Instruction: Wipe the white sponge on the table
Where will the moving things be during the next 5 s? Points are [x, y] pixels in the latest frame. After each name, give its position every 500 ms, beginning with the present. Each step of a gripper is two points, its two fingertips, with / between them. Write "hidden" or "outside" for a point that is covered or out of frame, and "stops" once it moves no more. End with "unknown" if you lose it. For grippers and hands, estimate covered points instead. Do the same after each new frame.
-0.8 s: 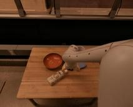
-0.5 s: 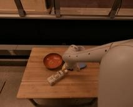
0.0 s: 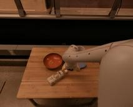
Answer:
blue sponge: [80, 66] [80, 66] [80, 66] [80, 66] [80, 66] [80, 66] [80, 66] [79, 66] [75, 68] [76, 71] [80, 73]
black case with white stripes: [71, 63] [71, 63] [71, 63] [71, 63] [71, 63] [71, 63] [71, 63] [71, 63] [69, 64] stops
robot's right gripper: [63, 70]/[77, 69] [63, 70]/[77, 69] [63, 70]/[77, 69] [63, 66]/[76, 66] [68, 61]/[80, 61] [72, 63]/[84, 64] [75, 64]/[87, 66] [76, 64]/[86, 66] [74, 66]/[78, 66] [76, 74]/[77, 74] [84, 72]/[85, 72]

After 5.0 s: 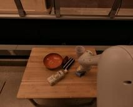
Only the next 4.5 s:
blue sponge: [80, 73] [79, 69] [75, 69] [71, 73] [75, 76] [79, 73] [78, 71] [75, 71] [76, 69] [76, 69]
black case with white stripes: [69, 64] [69, 64] [67, 65] [64, 66] stops
white labelled bottle: [57, 77] [57, 77] [56, 78] [53, 80] [52, 81] stops
robot's right gripper: [84, 72]/[85, 72] [82, 64]/[83, 64] [75, 65]/[76, 65] [70, 69]/[71, 69] [77, 75]/[78, 75] [82, 70]/[83, 70] [79, 65]/[79, 65] [75, 66]/[76, 66] [74, 66]/[83, 65] [71, 64]/[83, 64]

